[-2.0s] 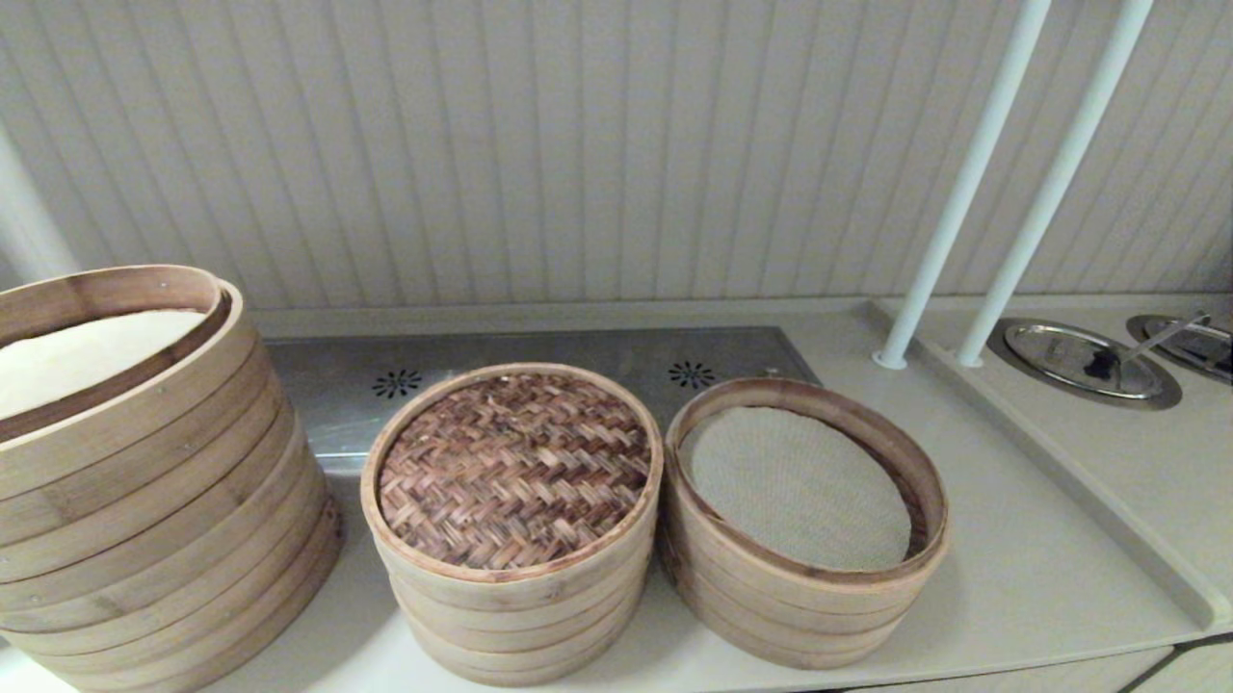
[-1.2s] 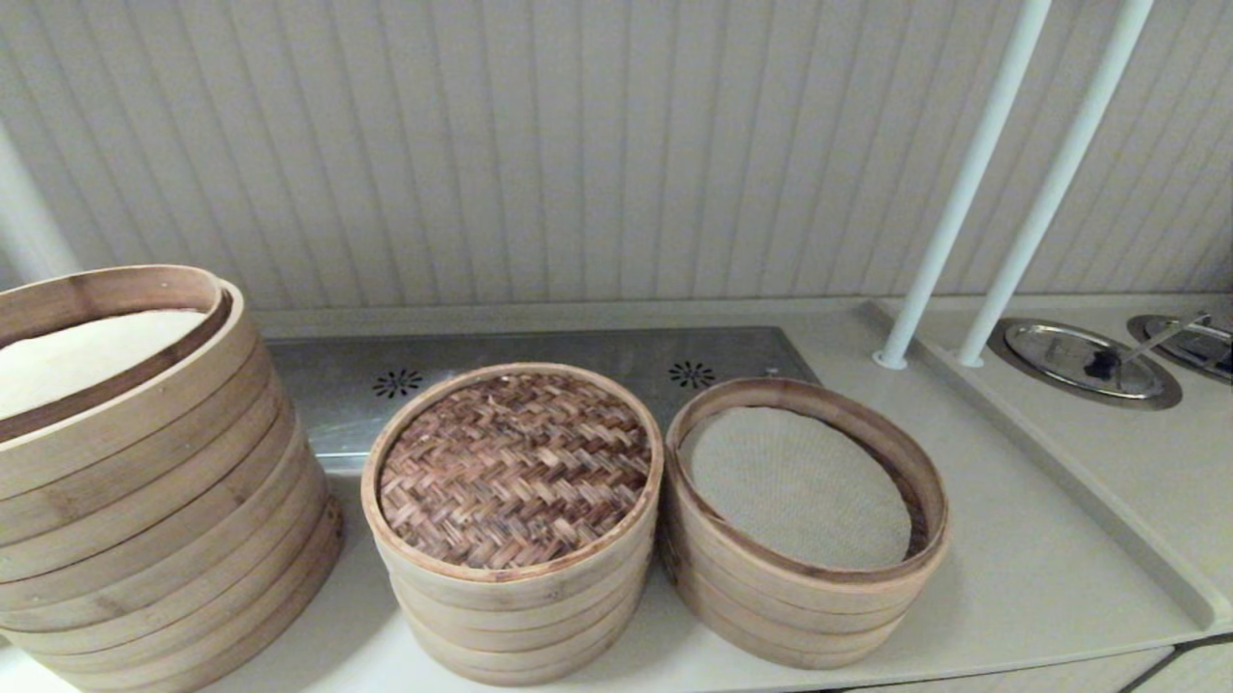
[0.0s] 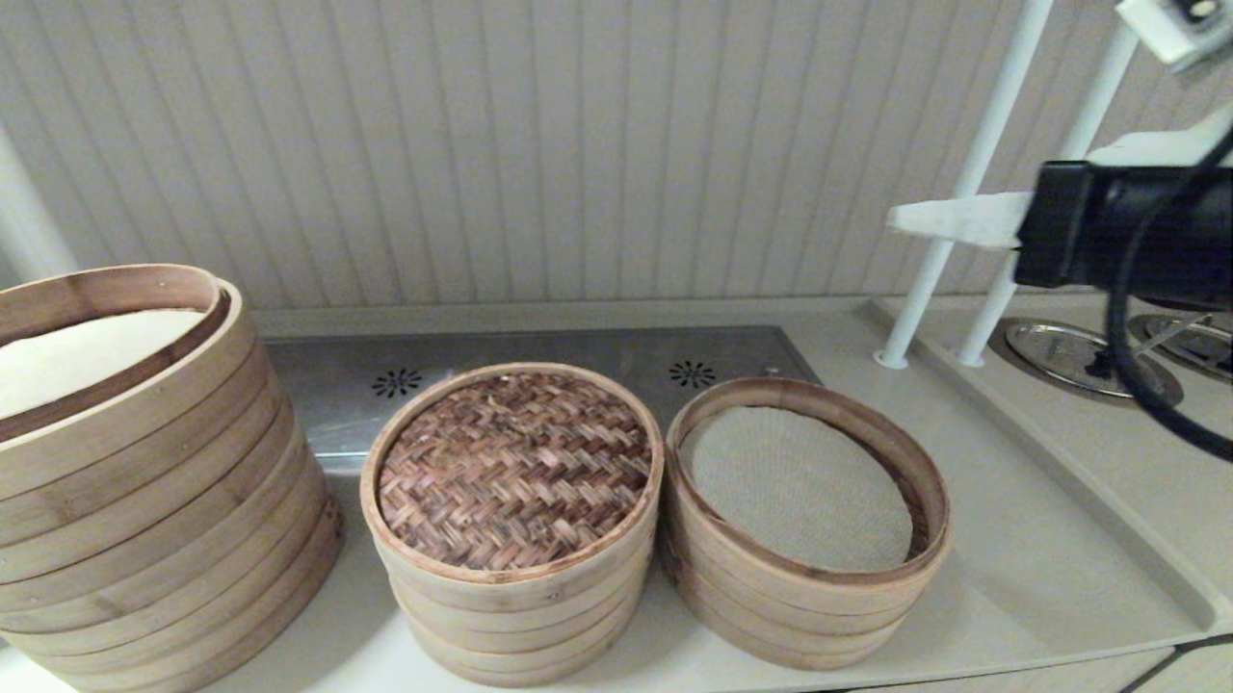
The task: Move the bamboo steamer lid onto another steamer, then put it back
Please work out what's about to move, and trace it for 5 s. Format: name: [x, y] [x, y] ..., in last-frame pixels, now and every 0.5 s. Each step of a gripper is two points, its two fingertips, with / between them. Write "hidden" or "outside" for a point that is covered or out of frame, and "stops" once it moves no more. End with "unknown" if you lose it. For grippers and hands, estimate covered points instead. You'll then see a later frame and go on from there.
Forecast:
woven bamboo steamer lid: [512, 481] [512, 481] [512, 481] [512, 481] [512, 481] [512, 481] [512, 481] [512, 476] [544, 453] [605, 419] [730, 406]
robot's right gripper: [879, 224]/[882, 224] [643, 320]/[647, 319] [549, 390]/[598, 366] [512, 417]/[581, 380] [484, 443]/[562, 395] [494, 440]/[552, 404] [509, 435]/[513, 432] [514, 418]/[517, 416] [518, 394]/[522, 392] [577, 350]/[581, 348] [713, 338]/[717, 336]

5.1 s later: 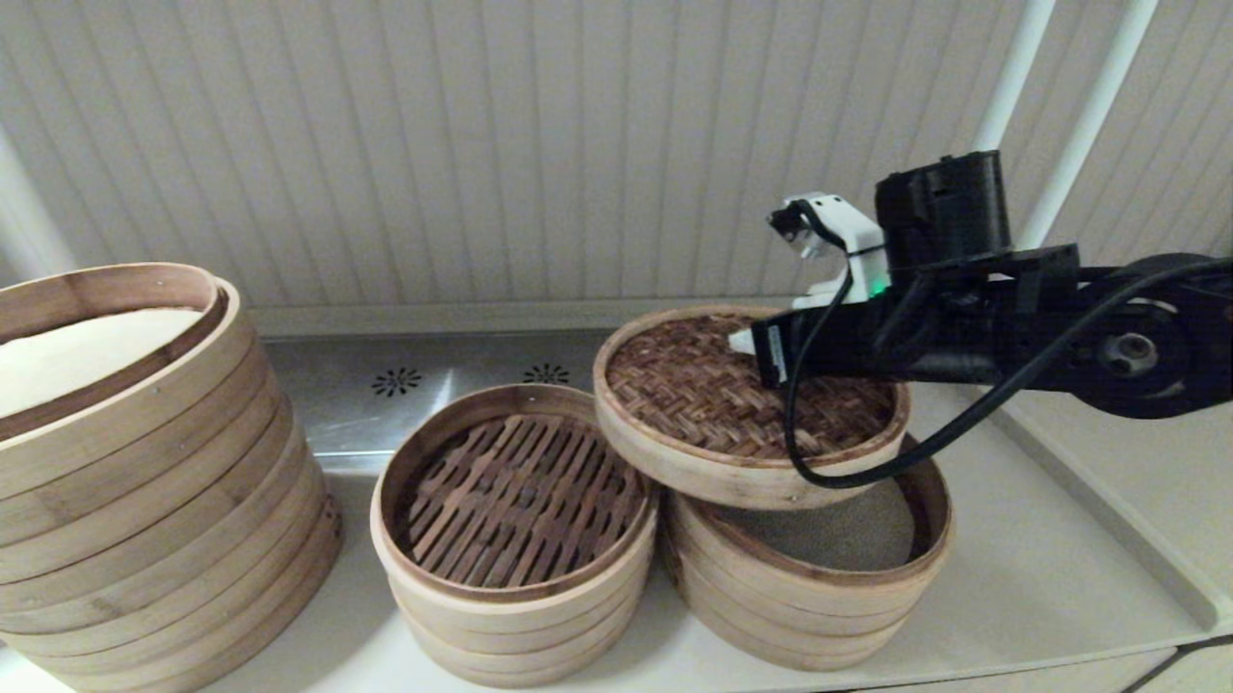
woven bamboo steamer lid: [751, 406] [809, 427] [823, 443] [825, 457] [828, 467] stops
robot's right gripper: [730, 337]/[734, 336] [797, 362]/[801, 361] [808, 391]/[812, 390] [813, 406]/[816, 405] [819, 413]/[823, 411] [817, 416]/[821, 414] [809, 422]/[817, 420] [792, 421]/[842, 403] [855, 390]/[922, 365] [1094, 445]/[1099, 444] outside

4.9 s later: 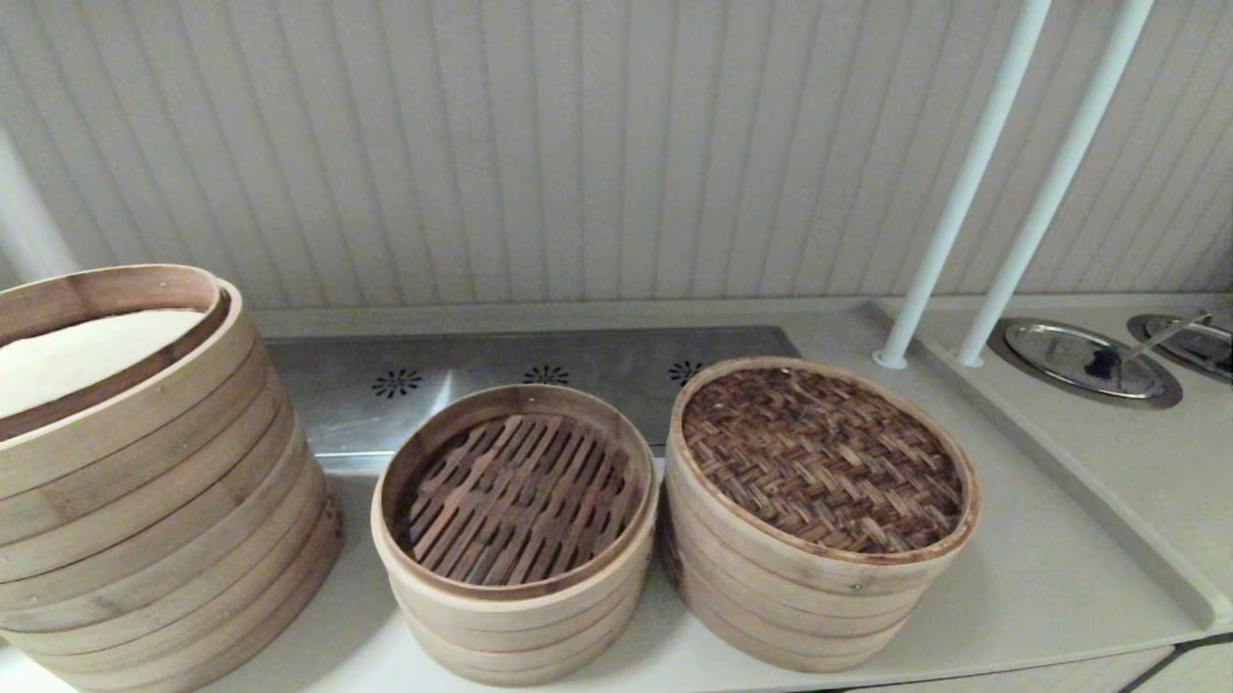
robot's right gripper: outside outside outside outside outside outside outside outside [1161, 329]/[1165, 328] [966, 290]/[970, 290] [870, 329]/[888, 327]

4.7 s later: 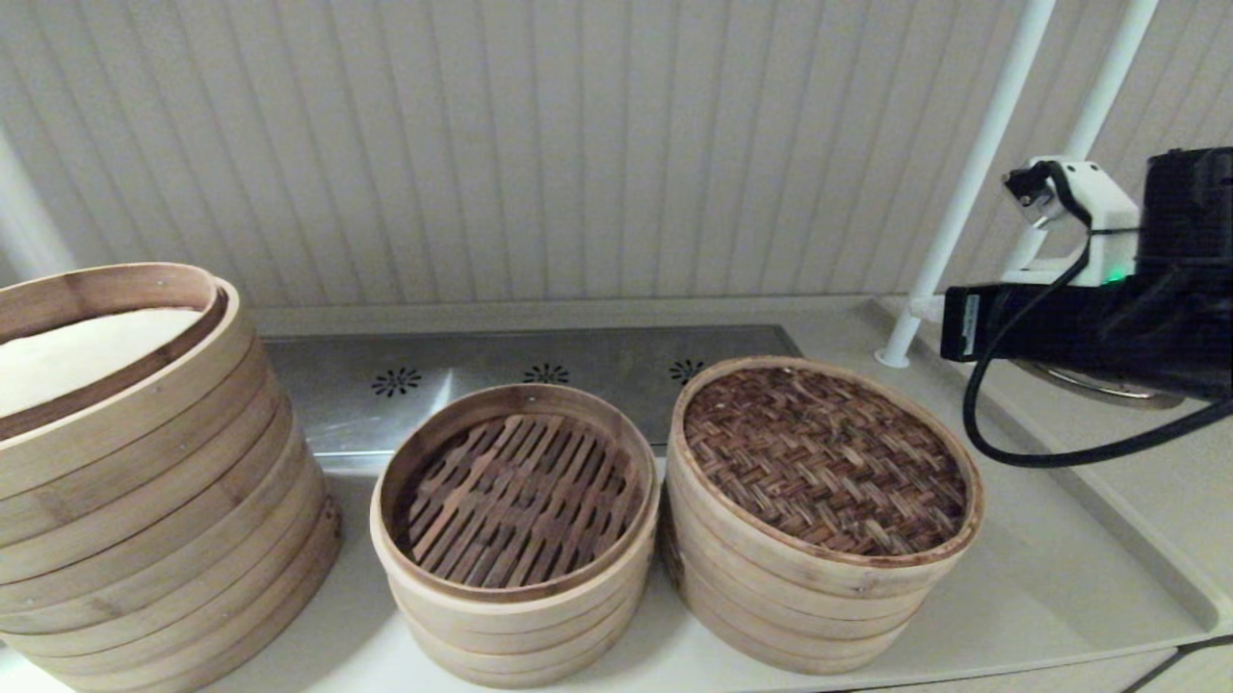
woven bamboo steamer lid: [825, 472] [825, 472] [825, 472] [825, 472] [827, 471] [832, 469] [830, 459] [821, 437] [811, 415] [749, 408] [651, 412]
robot's right gripper: [909, 306]/[912, 305] [845, 346]/[888, 340] [789, 373]/[857, 359] [786, 412]/[865, 392] [801, 415]/[852, 402] [818, 409]/[822, 408] [816, 386]/[821, 385] [829, 350]/[833, 349] [805, 329]/[810, 328] [720, 330]/[724, 328] [633, 332]/[637, 330]

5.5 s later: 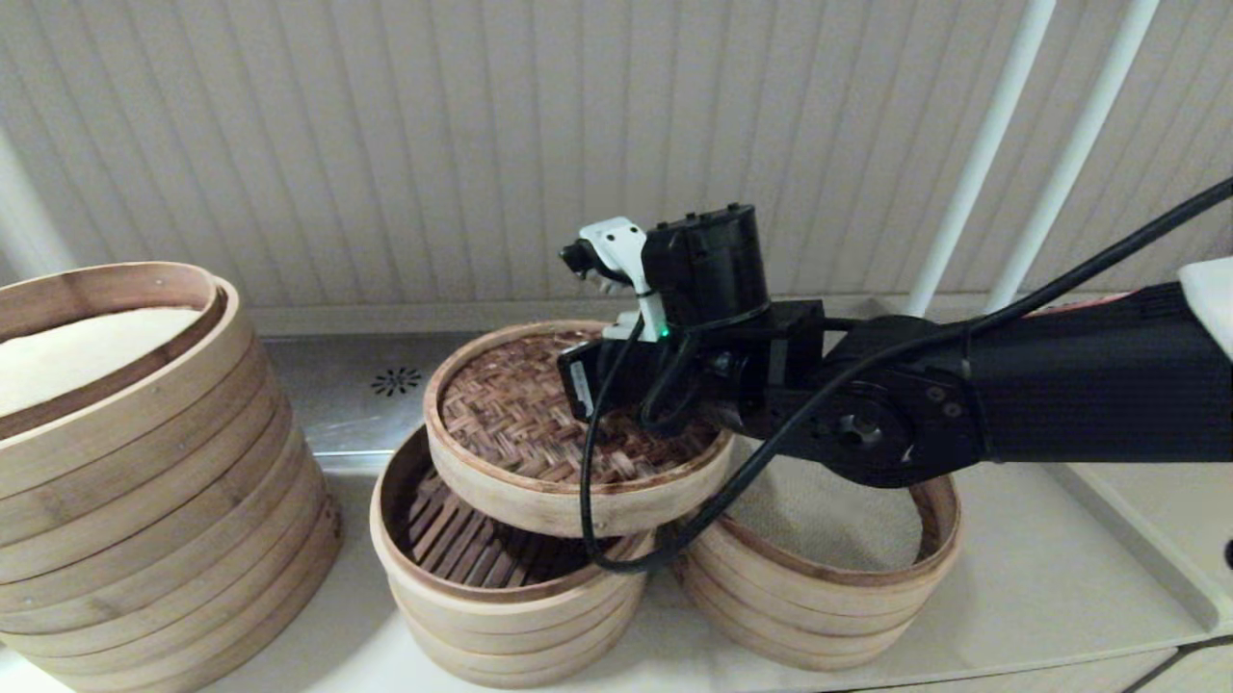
woven bamboo steamer lid: [578, 427] [541, 454] [518, 470] [510, 478] stops
robot's right gripper: [569, 350]/[573, 348] [531, 379]/[536, 377] [512, 397]/[517, 394] [504, 412]/[508, 409] [499, 414]/[503, 411] [496, 412]/[500, 409] [491, 420]/[519, 402] [487, 396]/[557, 356] [679, 305]/[683, 304] [1003, 310]/[1009, 309] outside

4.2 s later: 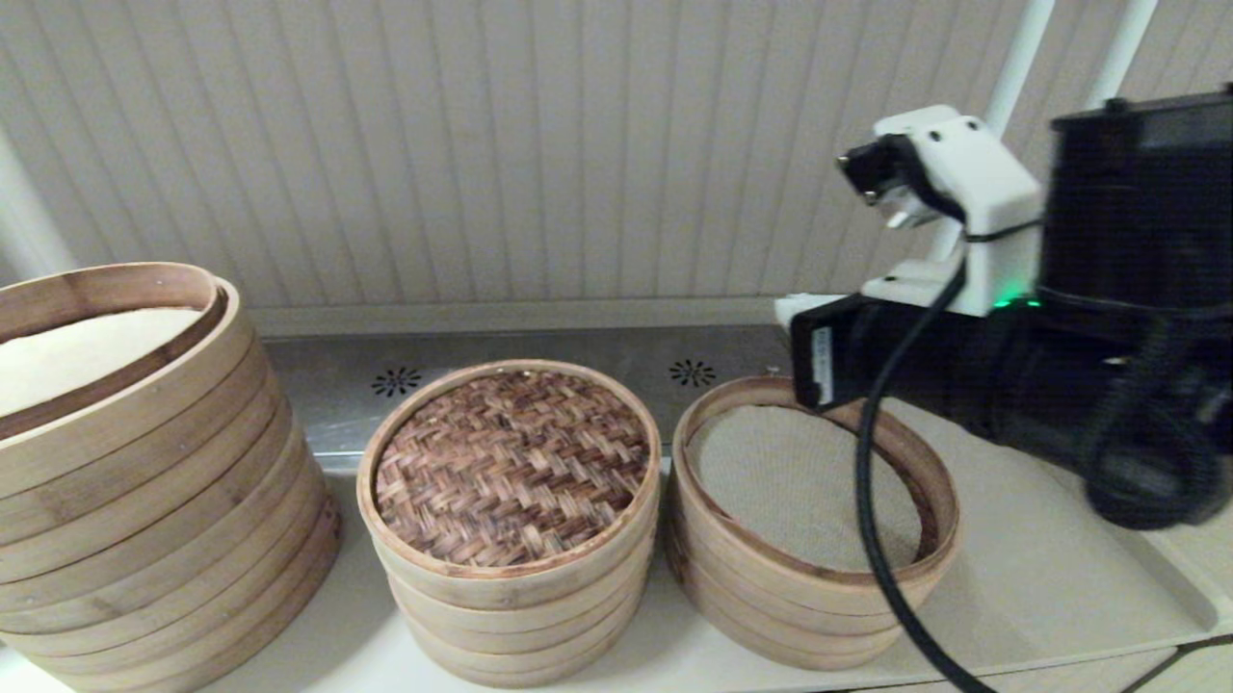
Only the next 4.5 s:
robot's right gripper: [777, 304]/[781, 303] [1192, 315]/[1199, 314] outside outside outside outside outside stops

